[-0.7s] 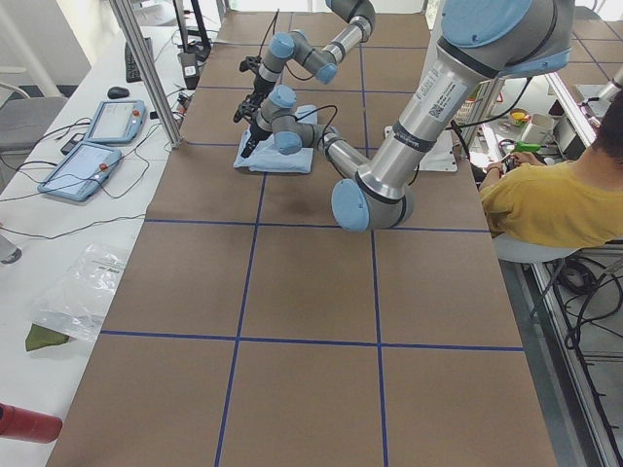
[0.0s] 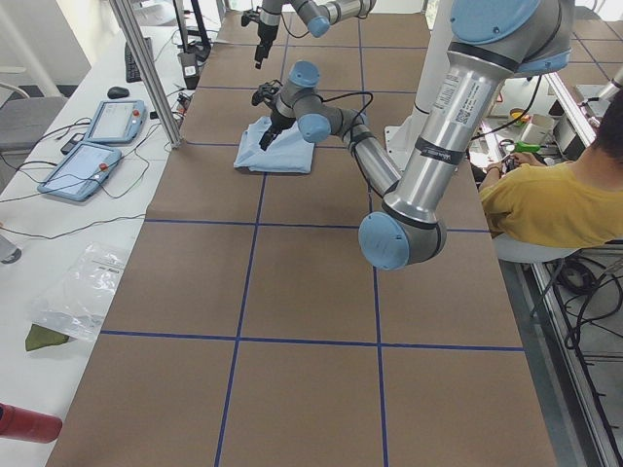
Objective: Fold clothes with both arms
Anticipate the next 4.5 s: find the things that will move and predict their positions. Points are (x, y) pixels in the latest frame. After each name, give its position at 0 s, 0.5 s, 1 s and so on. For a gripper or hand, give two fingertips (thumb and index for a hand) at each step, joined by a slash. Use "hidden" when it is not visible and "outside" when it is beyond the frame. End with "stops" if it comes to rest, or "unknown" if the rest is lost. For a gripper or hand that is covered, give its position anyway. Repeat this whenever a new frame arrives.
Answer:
human hand on the left: (502, 166)/(499, 161) (503, 166)/(500, 161) (503, 166)/(500, 161) (503, 166)/(500, 161) (503, 166)/(500, 161) (504, 164)/(501, 159) (506, 162)/(501, 156) (507, 160)/(501, 152) (511, 156)/(509, 149) (516, 152)/(519, 145)
robot's left gripper: (263, 149)/(277, 134) (251, 168)/(272, 155) (241, 211)/(266, 197) (242, 252)/(264, 232) (259, 279)/(275, 253) (271, 293)/(284, 263) (290, 312)/(299, 280) (313, 327)/(318, 294) stops
robot's right gripper: (258, 70)/(265, 60) (271, 27)/(271, 18) (293, 7)/outside (312, 12)/(311, 3) stops

